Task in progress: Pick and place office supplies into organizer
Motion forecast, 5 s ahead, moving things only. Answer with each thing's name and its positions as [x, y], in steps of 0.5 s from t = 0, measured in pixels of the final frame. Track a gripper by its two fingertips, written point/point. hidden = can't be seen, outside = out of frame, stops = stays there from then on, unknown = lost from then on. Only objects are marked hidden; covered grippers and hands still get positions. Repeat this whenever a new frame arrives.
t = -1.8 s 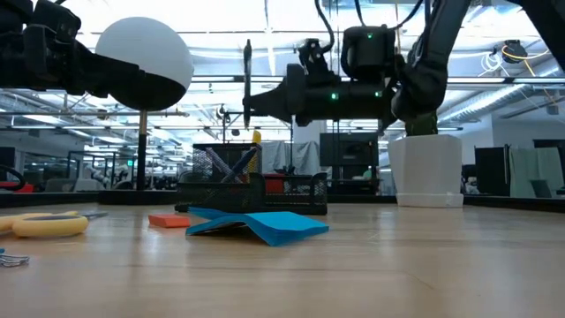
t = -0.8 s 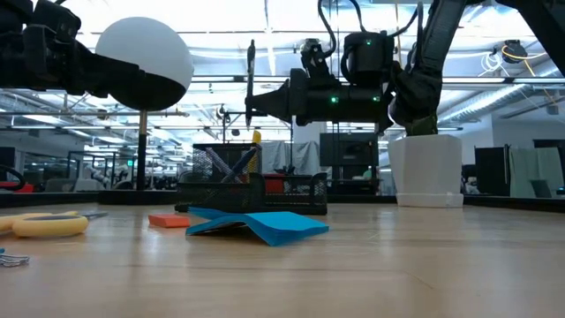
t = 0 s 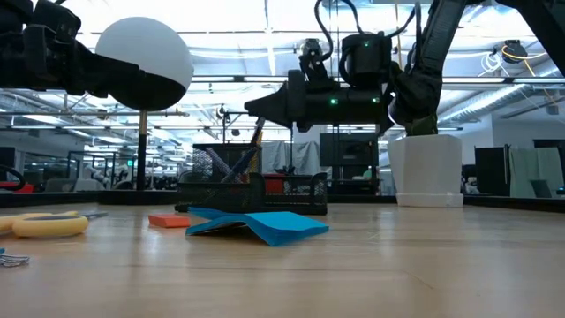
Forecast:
dark pen: [250, 155] [246, 158] [242, 162] stops
robot's left gripper: [145, 74]/[140, 70] [146, 74]/[140, 70] [146, 74]/[140, 70] [145, 74]/[140, 70] [146, 74]/[140, 70] [145, 74]/[140, 70] [145, 68]/[140, 60] [143, 49]/[136, 36] [134, 31]/[121, 14] [140, 4]/outside [176, 1]/outside
robot's right gripper: [247, 109]/[252, 113] [247, 108]/[251, 111] [232, 97]/[236, 99] [224, 98]/[227, 101] [242, 64]/[243, 67] [274, 6]/[273, 12] outside outside stops

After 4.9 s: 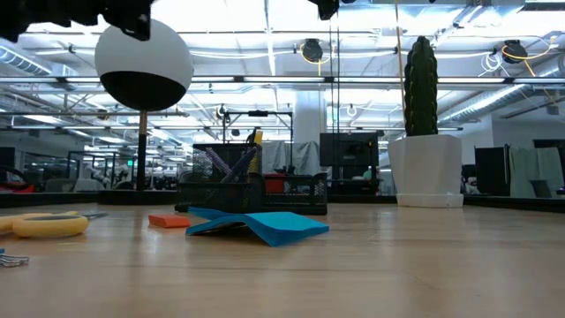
blue sticky note pad: [257, 225] [257, 225] [257, 225] [257, 225] [257, 225] [257, 225] [257, 225] [258, 225] [266, 225] [275, 224] [278, 224]
robot's left gripper: outside [194, 40]/[175, 43] [197, 75]/[176, 87] [221, 130]/[195, 152] [211, 172]/[180, 198] [217, 183]/[191, 207] [216, 183]/[190, 208] [221, 184]/[195, 208] [223, 183]/[197, 207] [251, 196]/[228, 222] [252, 203]/[230, 228]

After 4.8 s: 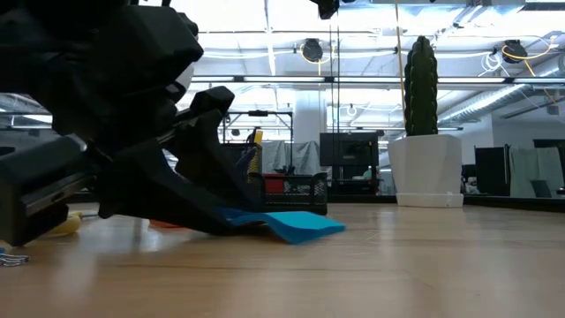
blue sticky note pad: [276, 224] [281, 225] [288, 225] [294, 226] [300, 227] [295, 216] [285, 196] [281, 175] [279, 160] [285, 137] [290, 124]
robot's left gripper: [247, 209]/[225, 234] [254, 199]/[234, 223] [281, 220]/[264, 247] [283, 235]/[271, 256] [276, 249]/[274, 251] [267, 199]/[266, 199] [279, 182]/[279, 182] [278, 152]/[278, 152] [279, 153]/[279, 153] [286, 109]/[286, 109] [291, 108]/[291, 108]

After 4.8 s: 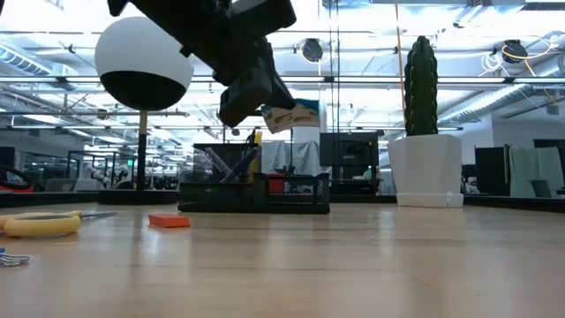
blue sticky note pad: [290, 116] [290, 134] [290, 152] [293, 166] [294, 181] [290, 201] stops
robot's left gripper: [292, 102]/[292, 102] [295, 130]/[295, 130] [294, 140]/[294, 140] [295, 146]/[295, 146] [296, 150]/[298, 155] [295, 138]/[300, 152] [283, 109]/[286, 128] [256, 95]/[257, 113] [219, 56]/[222, 64] [185, 61]/[177, 54] [121, 67]/[81, 48]

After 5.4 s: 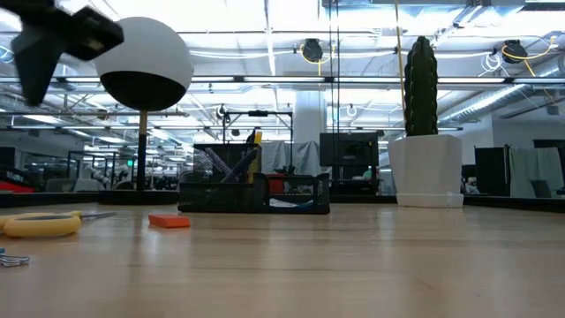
yellow-handled scissors: [43, 223] [43, 223] [43, 223] [42, 223] [34, 222] [26, 221] [31, 214] [76, 131] [146, 62] [211, 37] [236, 39]
robot's left gripper: [37, 108]/outside outside outside outside outside outside outside [31, 101]/[24, 100] [145, 16]/[142, 15] [228, 5]/[228, 4] outside

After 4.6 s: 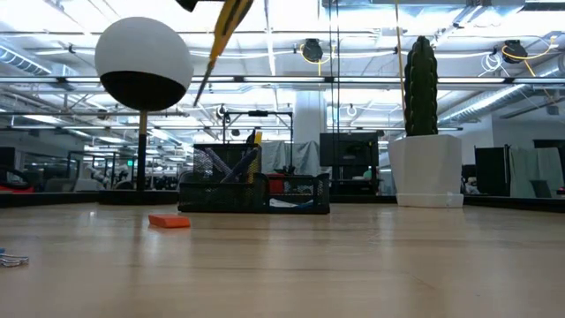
yellow-handled scissors: [223, 34] [240, 40] [236, 51] [223, 64] [222, 81] [220, 96] [222, 105] [226, 108] [222, 123] [232, 124] [242, 138]
robot's left gripper: outside outside outside [219, 5]/[218, 4] [225, 29]/[225, 27] [227, 45]/[227, 43] [231, 56]/[231, 52] [231, 57]/[231, 50] [228, 78]/[230, 72] stops

